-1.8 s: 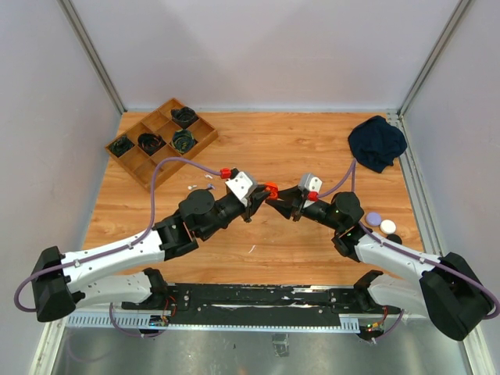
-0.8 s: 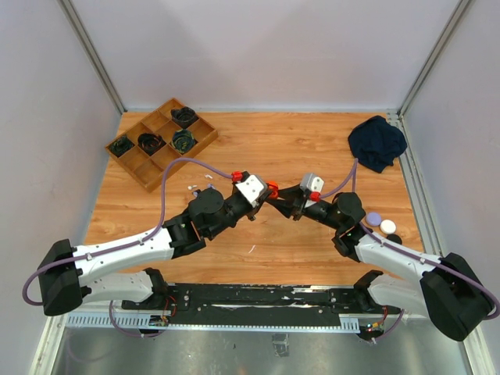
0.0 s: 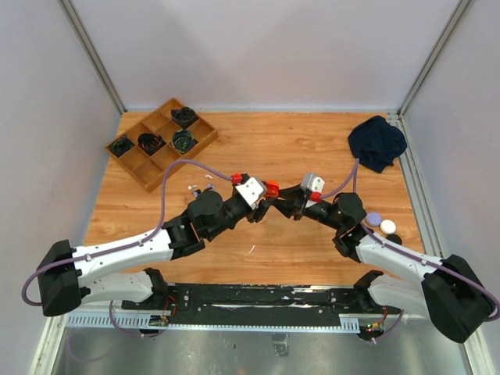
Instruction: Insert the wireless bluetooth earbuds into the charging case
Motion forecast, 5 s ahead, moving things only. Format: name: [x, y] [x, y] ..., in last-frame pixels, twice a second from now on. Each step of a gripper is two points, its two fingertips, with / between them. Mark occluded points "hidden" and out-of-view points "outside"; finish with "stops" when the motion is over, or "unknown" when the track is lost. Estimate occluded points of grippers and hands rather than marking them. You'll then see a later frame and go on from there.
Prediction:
orange charging case: [271, 189] [269, 192] [266, 197] [263, 198] [263, 199] [262, 200] [262, 203] [265, 204] [272, 192] [279, 188] [284, 188]
orange earbud: [270, 191] [268, 194] [266, 199] [262, 201] hidden hidden hidden hidden hidden hidden hidden
robot's left gripper: [266, 183]/[277, 197] [254, 176]/[272, 194] [247, 174]/[261, 188] [253, 182]/[262, 192] [257, 191]/[264, 198] [260, 197]/[264, 204] [260, 196]/[263, 203] [255, 192]/[260, 201] [214, 173]/[236, 180] [187, 174]/[214, 179] [183, 177]/[210, 182]
robot's right gripper: [266, 198]/[269, 192] [267, 199]/[269, 193] [264, 205]/[267, 199] [260, 207]/[262, 201] [259, 208]/[261, 202] [259, 209]/[260, 203] [259, 210]/[260, 204] [262, 215]/[263, 210] [271, 196]/[274, 193] [278, 190]/[282, 189] [288, 191]/[292, 192]

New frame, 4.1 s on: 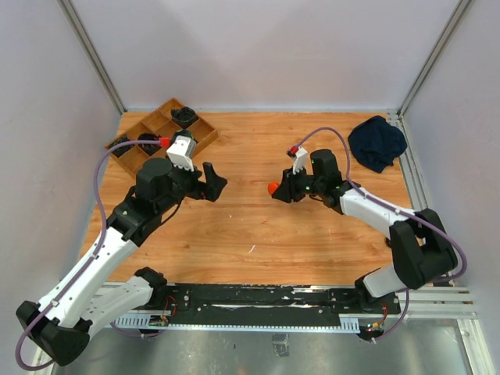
orange charging case: [274, 188] [280, 188] [286, 188] [292, 188] stops
purple charging case: hidden hidden hidden [373, 219] [373, 219] [373, 219] [370, 219] [361, 217] [362, 217] [360, 217] hidden
robot's left gripper: [202, 173]/[226, 179] [185, 176]/[212, 182] [183, 177]/[210, 183] [183, 177]/[210, 182] [180, 177]/[208, 182] stops
robot's right gripper: [273, 195]/[276, 193] [281, 190]/[284, 190] [288, 191]/[296, 192] [296, 188]/[311, 189] [329, 190]/[351, 193] [357, 202]/[380, 211] [357, 209]/[378, 218] [347, 213]/[368, 221] [351, 213]/[372, 218] [349, 216]/[366, 219] [343, 214]/[357, 216]

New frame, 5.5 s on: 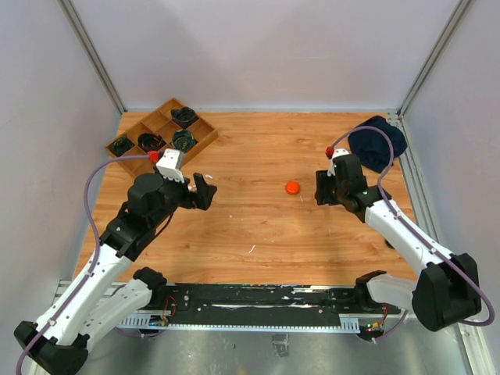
purple charging case: hidden [286, 185] [274, 190] [266, 193] [265, 194] [262, 194] [258, 192] [260, 200] [260, 205] stops
robot's left gripper: [190, 180]/[215, 186] [212, 179]/[233, 184] [238, 184]/[255, 189] [250, 187]/[263, 192] [259, 192]/[267, 196] [260, 192]/[264, 194] [256, 190]/[260, 193] [259, 198]/[262, 204] [259, 204]/[261, 211] stops
robot's right gripper: [317, 195]/[330, 194] [286, 191]/[299, 184] [266, 195]/[277, 185] [257, 200]/[267, 188] [256, 201]/[266, 189] [255, 203]/[266, 189] [259, 210]/[268, 187] [263, 218]/[266, 198] [258, 216]/[258, 203] stops

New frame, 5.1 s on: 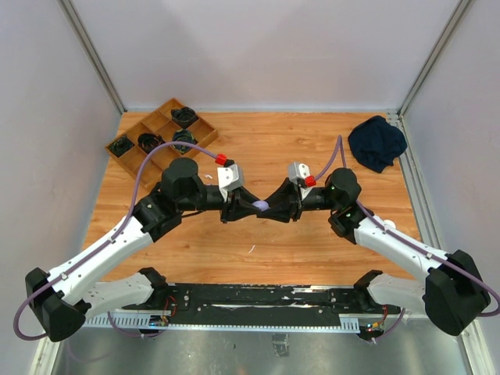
robot's left gripper: [260, 203]/[261, 210] [261, 202]/[262, 209] [260, 197]/[263, 213] [252, 187]/[260, 207] [246, 178]/[257, 197] [242, 172]/[255, 192] [251, 185]/[260, 208] [247, 180]/[258, 201] [244, 177]/[257, 197] [241, 172]/[256, 190] [226, 165]/[247, 179]

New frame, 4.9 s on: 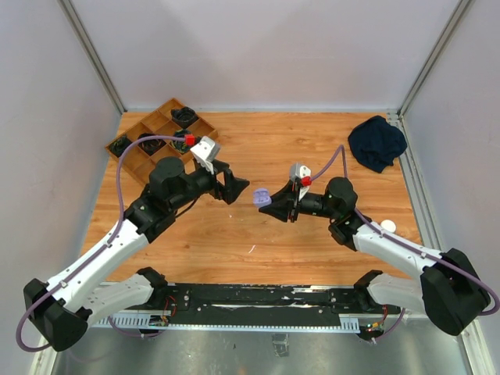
purple charging case: [262, 198] [269, 199] stops
robot's left gripper: [229, 165]/[248, 180] [208, 175]/[232, 175] [205, 185]/[222, 181] [203, 184]/[214, 181] [210, 184]/[219, 182] [214, 184]/[225, 183] [206, 185]/[220, 184] [208, 186]/[219, 185] [212, 184]/[220, 184] [215, 184]/[220, 184] [216, 187]/[219, 187]
robot's right gripper: [259, 208]/[261, 202] [266, 209]/[268, 205] stops

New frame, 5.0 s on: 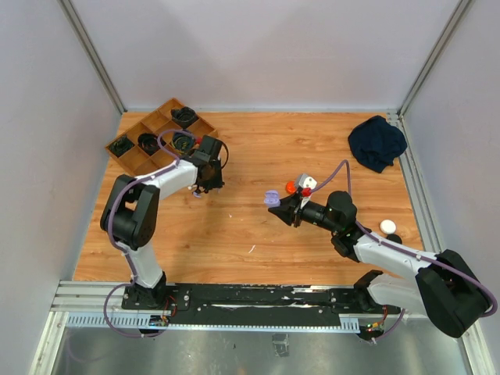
purple charging case: [272, 198] [270, 197] [267, 195] [265, 190] [265, 188] [265, 188] [265, 188] [265, 188] [265, 188] [266, 188] [268, 193]
robot's left gripper: [216, 186]/[220, 186] [228, 175]/[233, 175] [241, 170]/[245, 171] [249, 178]/[254, 180] [254, 181]/[258, 183] [256, 179]/[260, 182] [259, 181]/[264, 183] [259, 182]/[263, 185] [257, 184]/[266, 190] [247, 179]/[264, 187] [221, 177]/[242, 177]
robot's right gripper: [269, 208]/[271, 203] [267, 210]/[269, 205] [263, 205]/[265, 199] [260, 199]/[262, 193] [259, 197]/[261, 191] [259, 197]/[261, 191] [259, 197]/[261, 192] [259, 198]/[261, 192] [259, 197]/[261, 191] [260, 197]/[262, 191] [264, 202]/[266, 196]

